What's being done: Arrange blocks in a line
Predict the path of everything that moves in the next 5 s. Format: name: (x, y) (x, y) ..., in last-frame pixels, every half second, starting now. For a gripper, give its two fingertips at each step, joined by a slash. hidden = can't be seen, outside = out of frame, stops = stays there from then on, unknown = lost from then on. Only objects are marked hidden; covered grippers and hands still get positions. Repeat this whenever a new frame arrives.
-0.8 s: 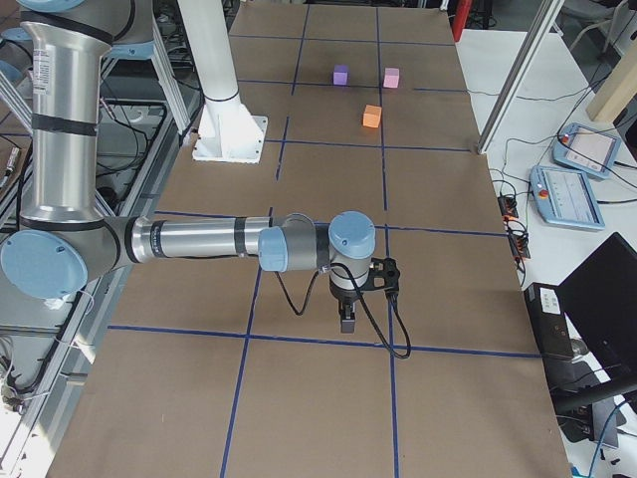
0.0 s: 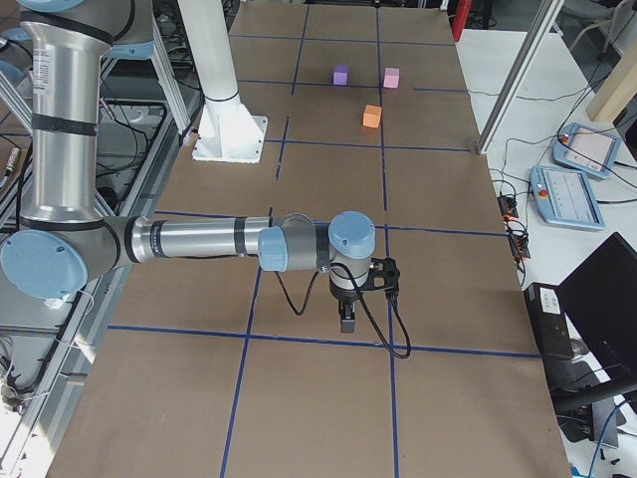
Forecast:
orange block: (372, 116) (372, 116) (372, 116) (372, 116) (372, 116) (372, 116) (372, 104) (372, 86) (371, 78) stops
right gripper: outside (383, 37)/(384, 30) (379, 77)/(380, 68) (376, 95)/(377, 87) (373, 107)/(374, 99) (370, 118)/(371, 110) (370, 109)/(371, 101) (370, 91)/(371, 84) (369, 82)/(370, 75) stops

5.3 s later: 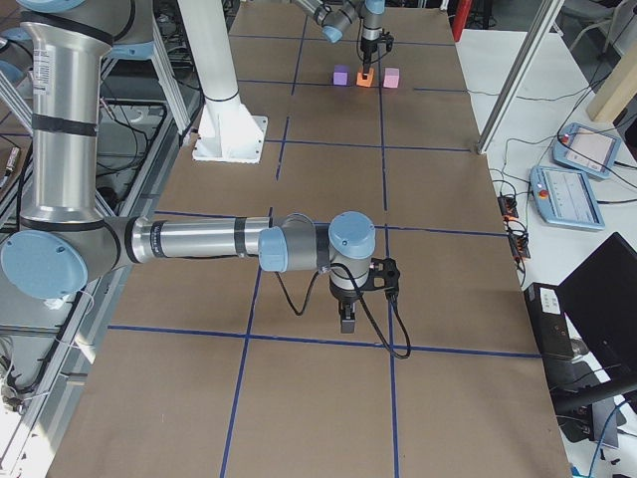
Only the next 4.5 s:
right gripper: (364, 79)/(366, 71) (376, 58)/(377, 50) outside outside outside outside outside outside outside outside

